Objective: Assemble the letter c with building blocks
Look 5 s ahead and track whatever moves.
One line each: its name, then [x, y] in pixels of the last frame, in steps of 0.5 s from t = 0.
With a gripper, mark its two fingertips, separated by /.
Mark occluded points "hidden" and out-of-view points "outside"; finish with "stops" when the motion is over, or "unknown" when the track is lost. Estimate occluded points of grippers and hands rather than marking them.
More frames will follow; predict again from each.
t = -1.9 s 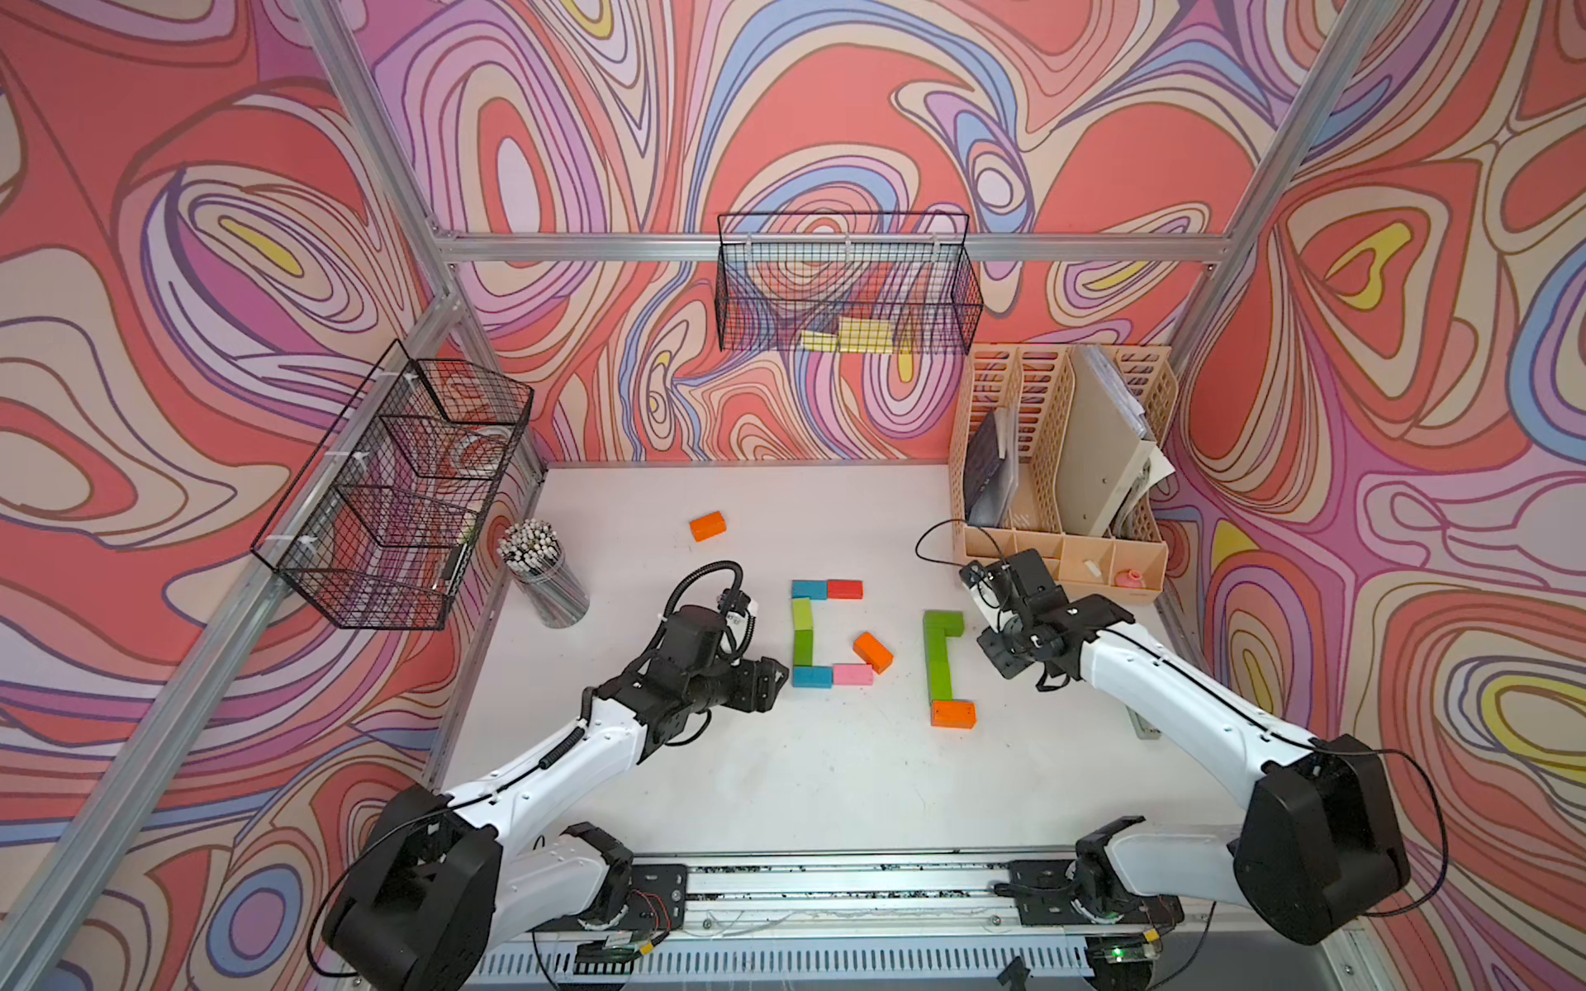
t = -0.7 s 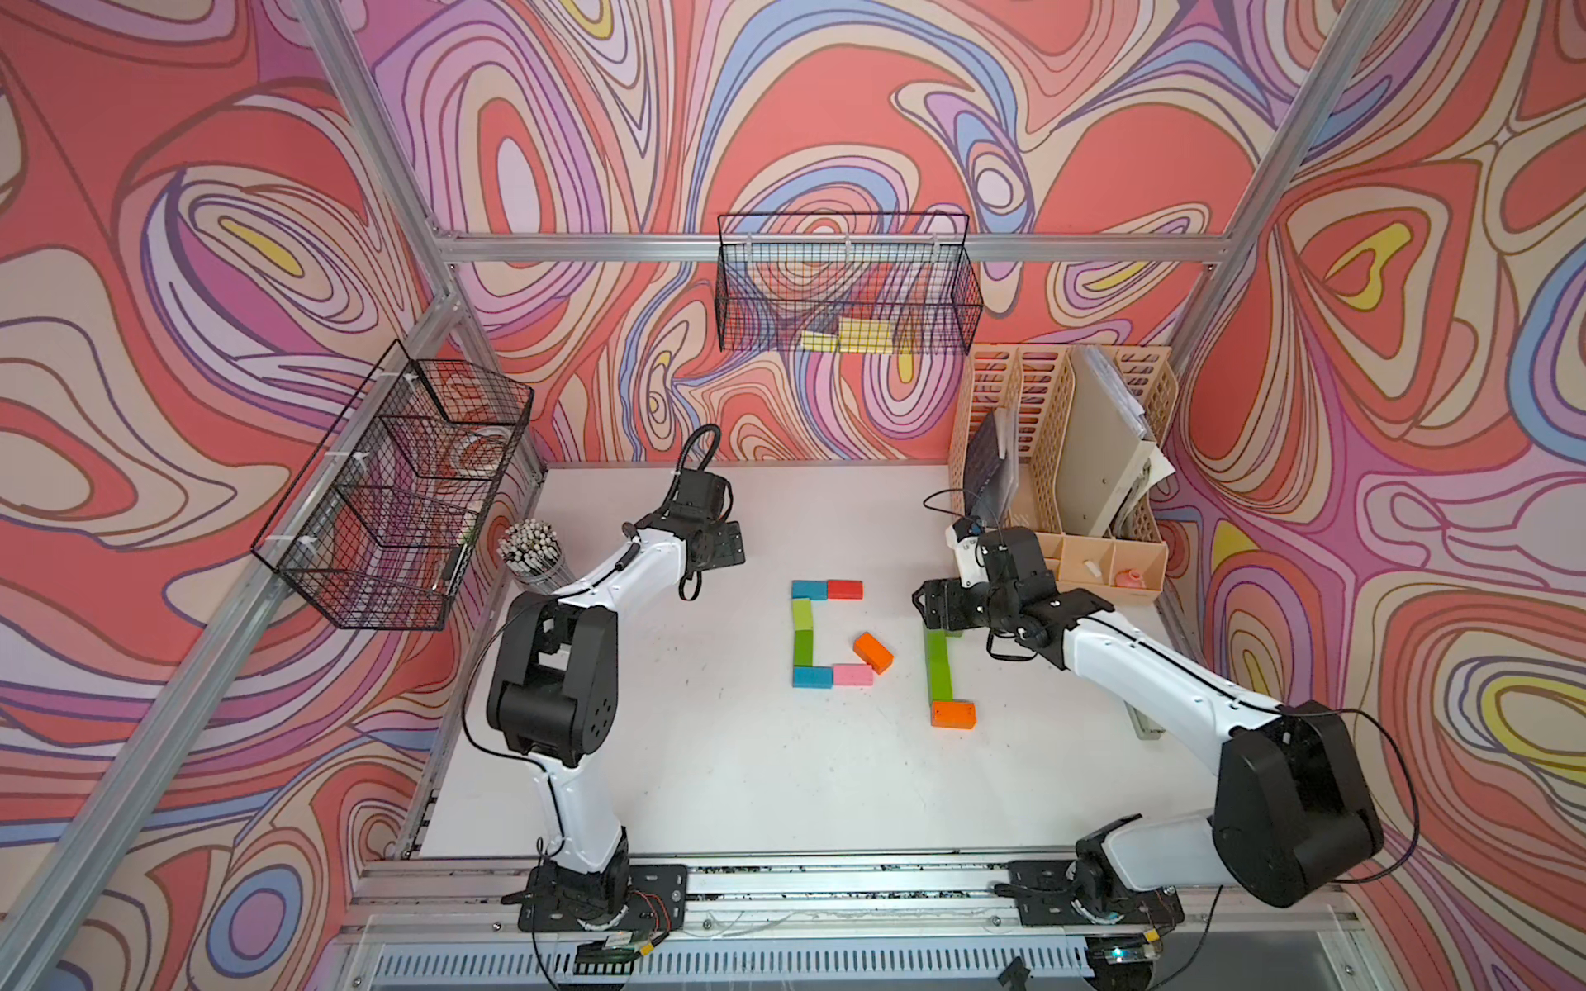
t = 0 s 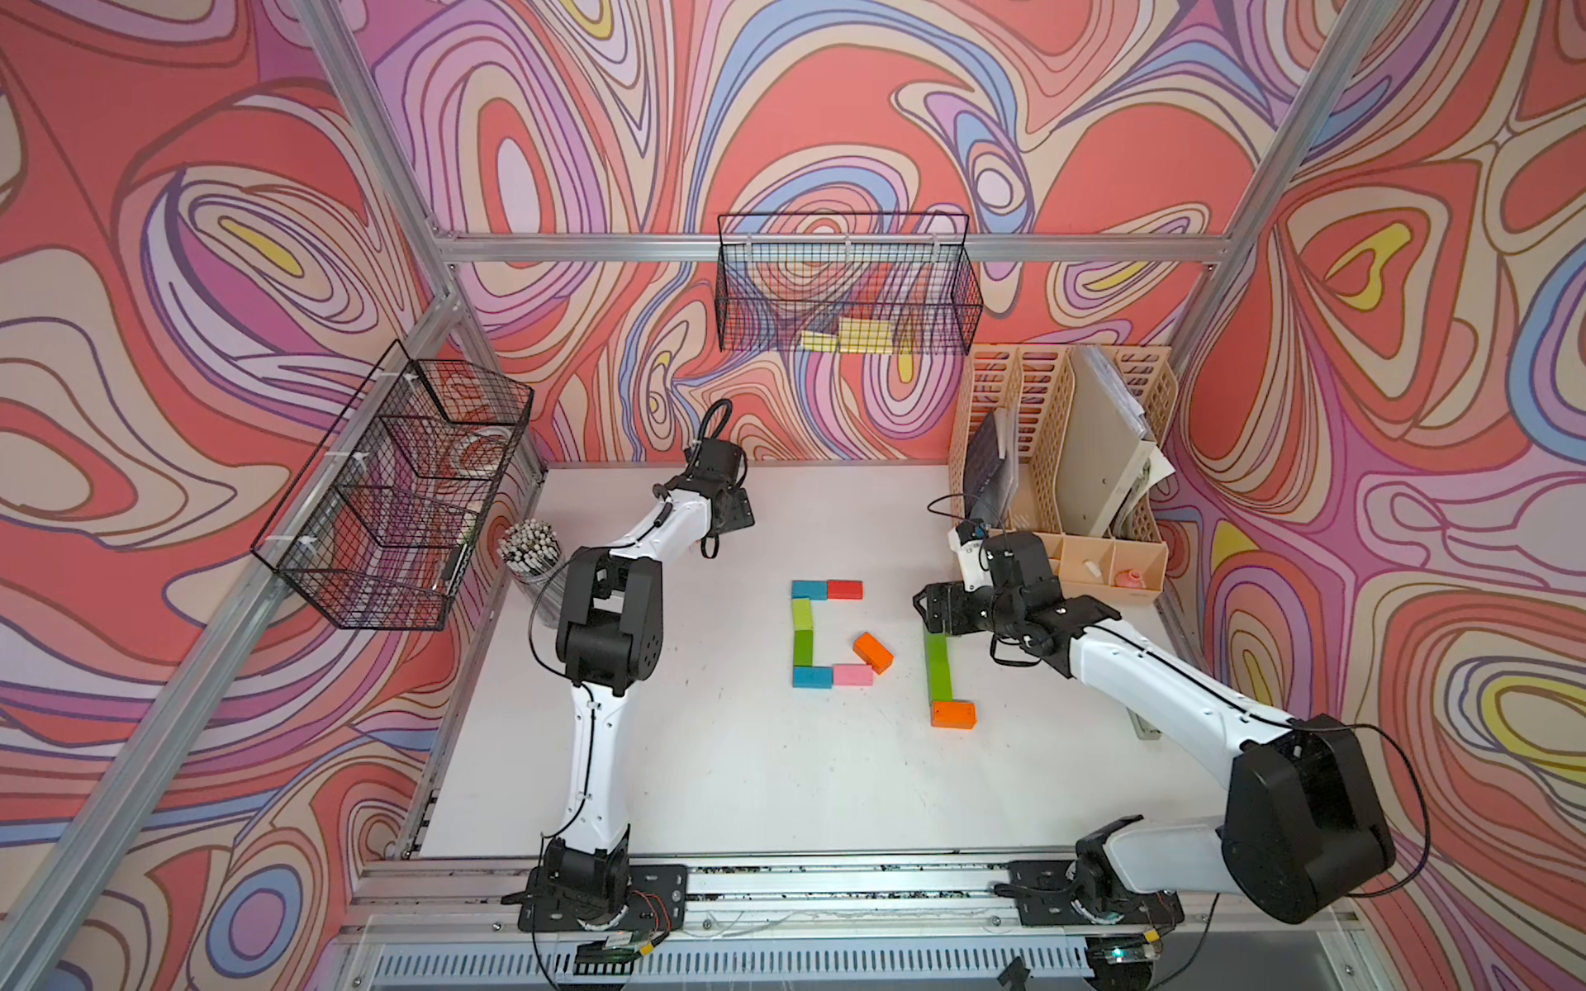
orange block: hidden hidden hidden hidden hidden [814, 597] [843, 623] [853, 634] [858, 638] [888, 633] hidden
robot's left gripper: [689, 525]/[736, 513] [691, 534]/[734, 522] [688, 530]/[726, 518] [691, 530]/[721, 521] [718, 555]/[750, 544] [803, 611]/[831, 599] [822, 629]/[845, 618] [831, 642]/[853, 633] [835, 644]/[858, 634] [815, 641]/[848, 641] [771, 669]/[813, 687]
robot's right gripper: [916, 600]/[961, 594] [918, 601]/[962, 595] [924, 599]/[962, 594] [926, 601]/[962, 596] [907, 626]/[936, 618] [860, 655]/[878, 629] [844, 663]/[862, 630] [841, 656]/[856, 628] [845, 645]/[855, 626] [875, 640]/[888, 622] [936, 647]/[946, 630]

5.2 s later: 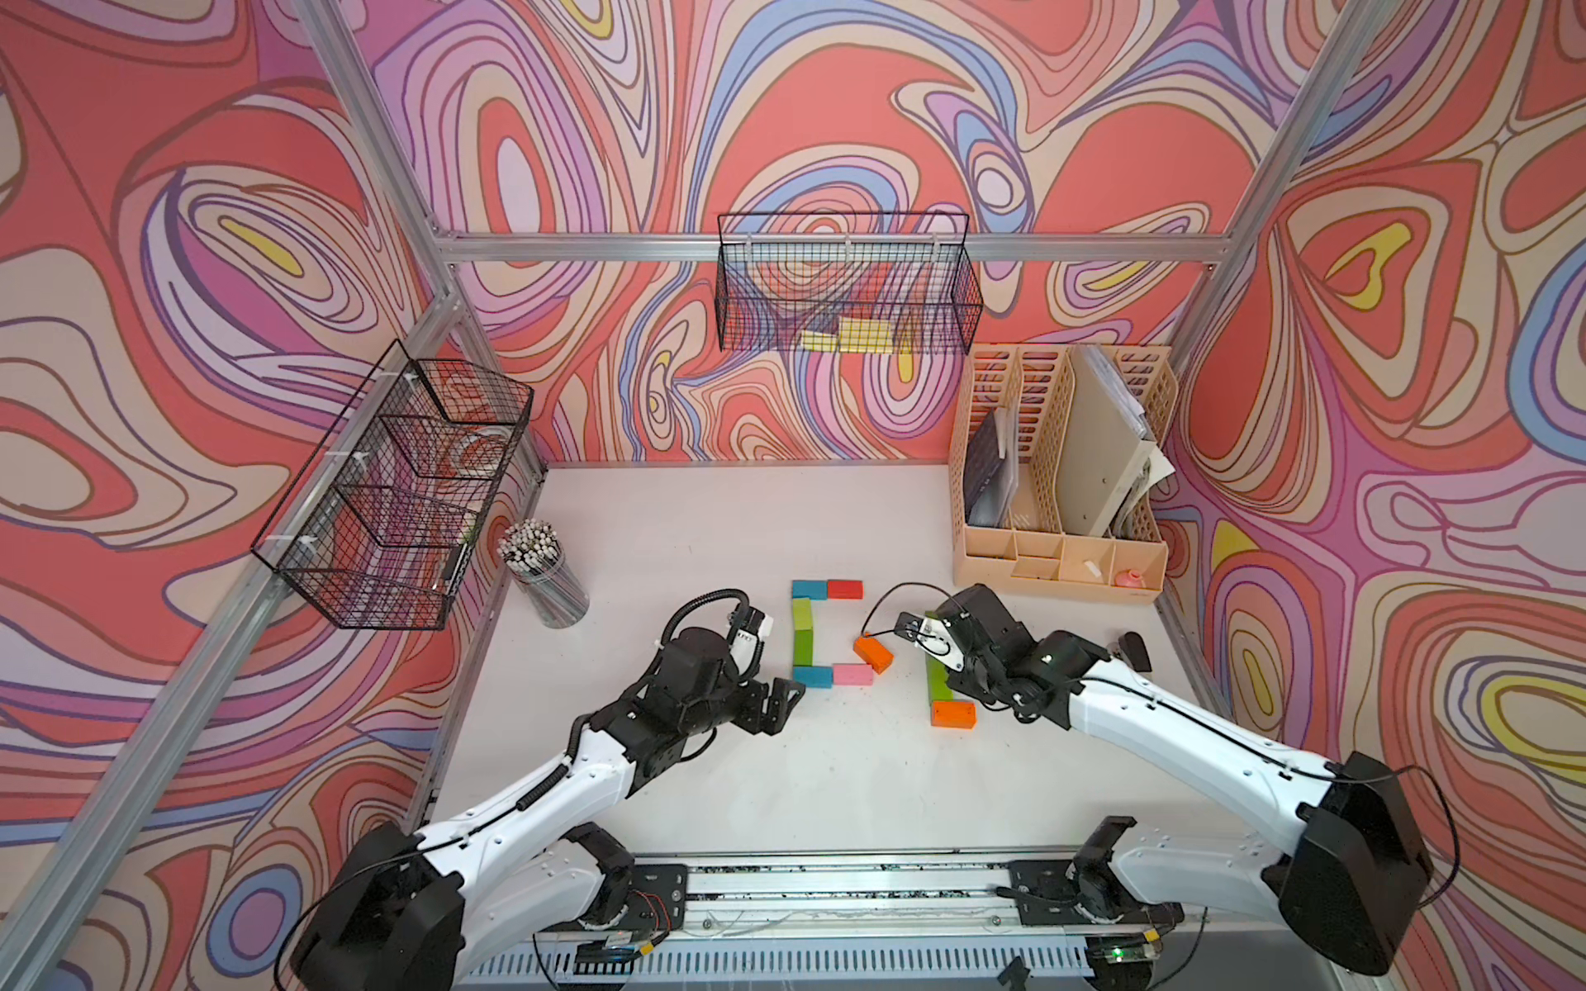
robot's right gripper: [962, 654]/[969, 635] [986, 664]/[987, 645] [1013, 682]/[1012, 663] [1002, 678]/[1002, 644] [1002, 664]/[1015, 617] [978, 640]/[1019, 616] [981, 629]/[1041, 639] [983, 629]/[1037, 652] [980, 643]/[1027, 665] [987, 644]/[1026, 660] [978, 614]/[1021, 624]

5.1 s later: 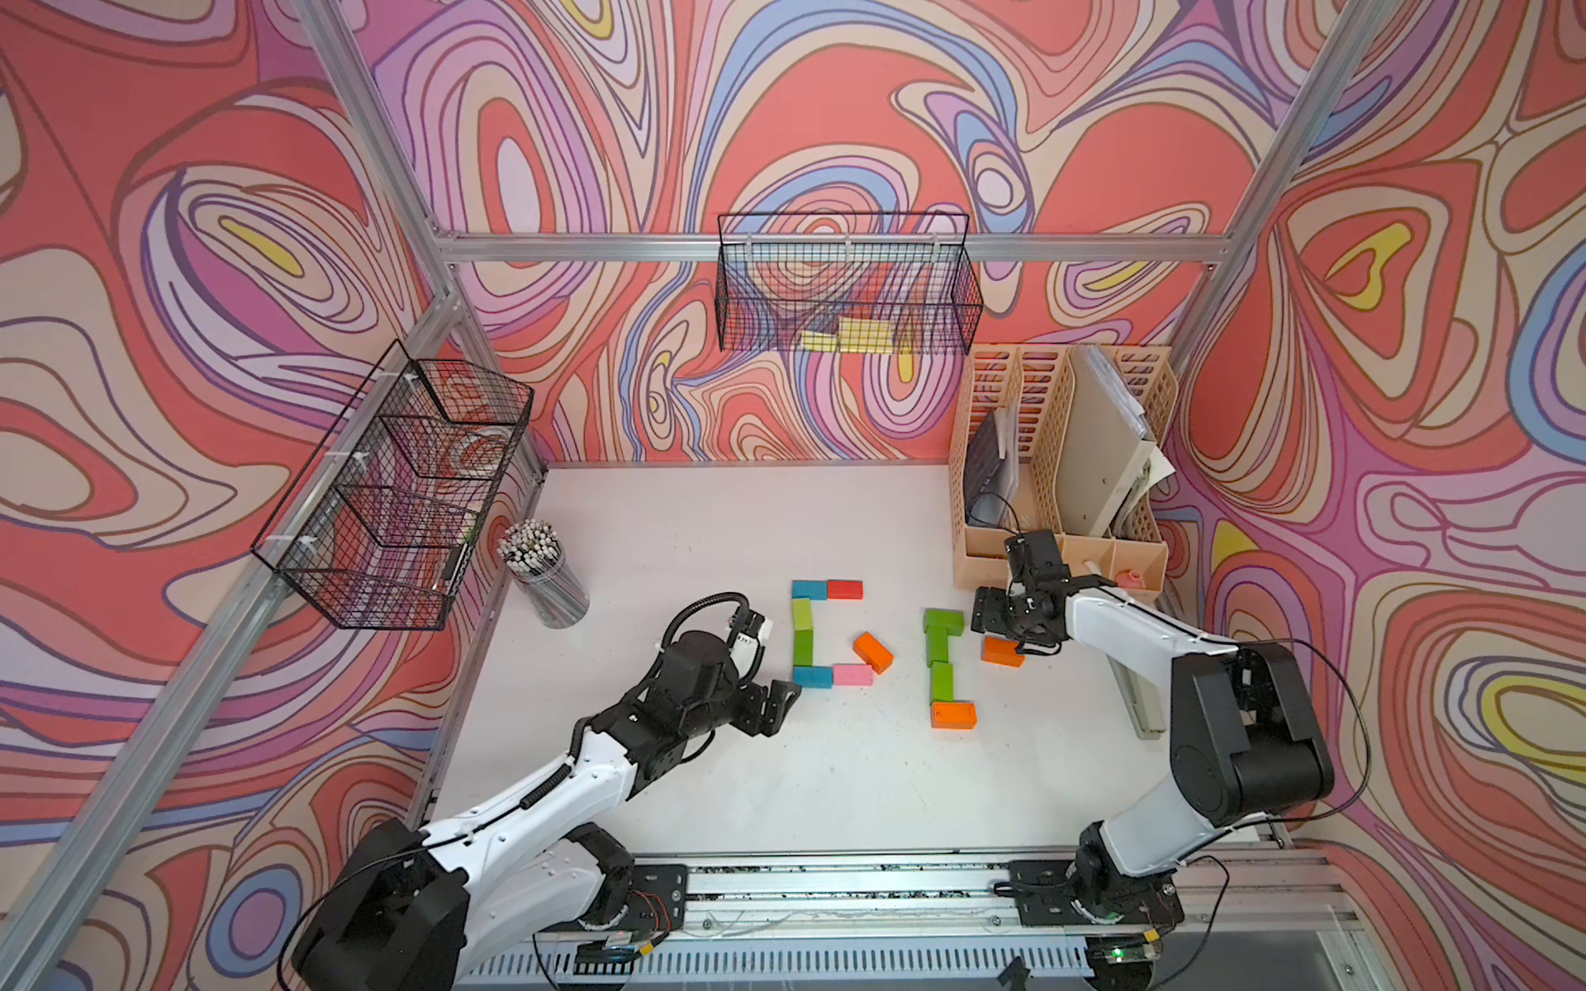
robot's right gripper: [976, 617]/[1022, 627] [979, 640]/[1029, 651] [983, 647]/[1027, 657] [981, 631]/[1020, 637] [972, 619]/[1011, 620] [975, 607]/[1018, 608] [1014, 612]/[1047, 618] [1019, 624]/[1054, 631] stops

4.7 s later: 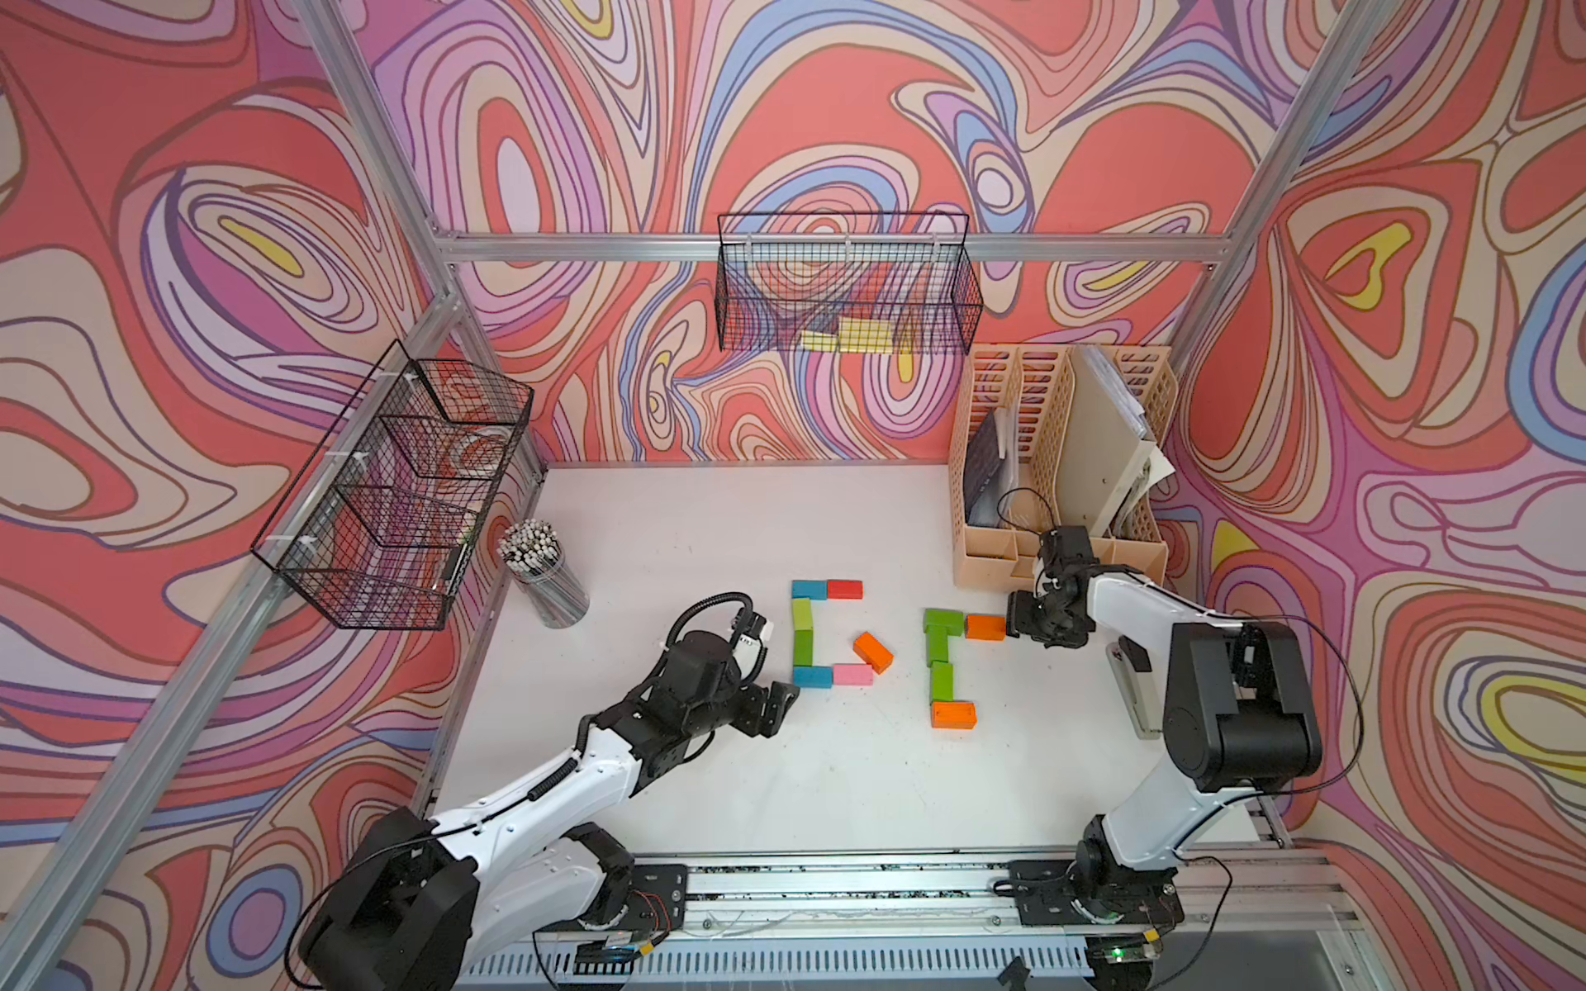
robot's right gripper: [1009, 628]/[1046, 635] [1008, 627]/[1046, 634] [1006, 627]/[1045, 635] [1006, 624]/[1045, 632] [1004, 622]/[1044, 630] [1018, 611]/[1061, 620] [983, 623]/[1015, 630] [964, 667]/[995, 674] stops

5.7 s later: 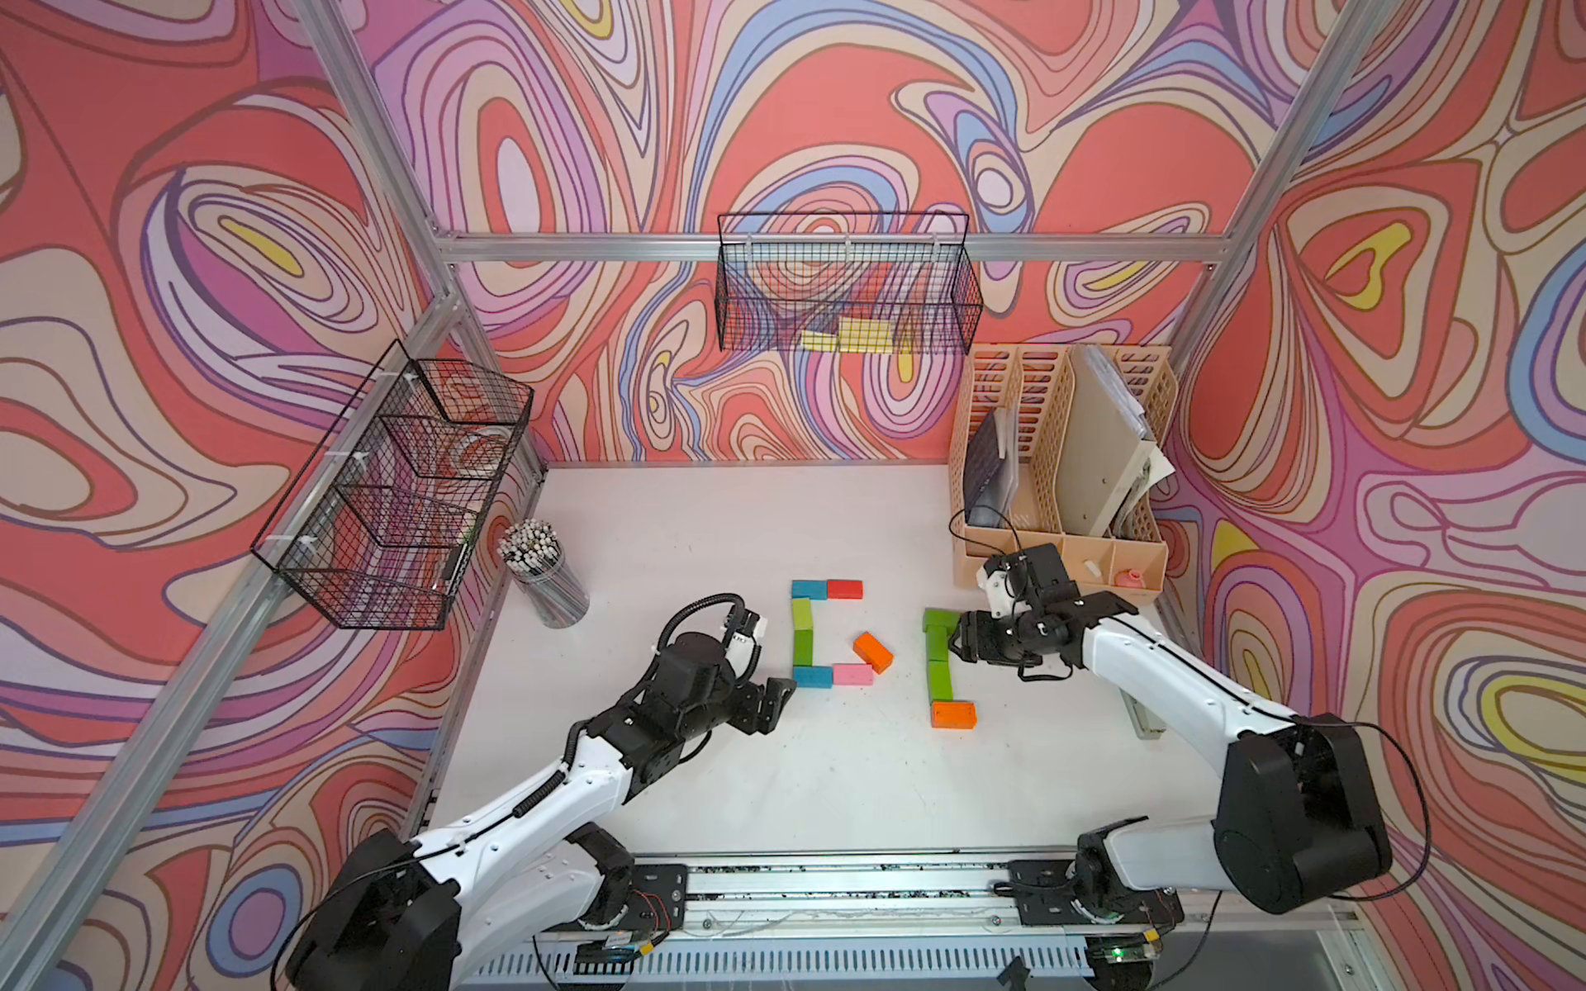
robot's right gripper: [949, 645]/[983, 649] [859, 620]/[887, 610] [867, 644]/[893, 632] [865, 656]/[885, 645] [873, 652]/[886, 644] [943, 649]/[954, 634] [1023, 703]/[1029, 683] [1020, 736]/[1020, 714] [1018, 721]/[1017, 700] stops

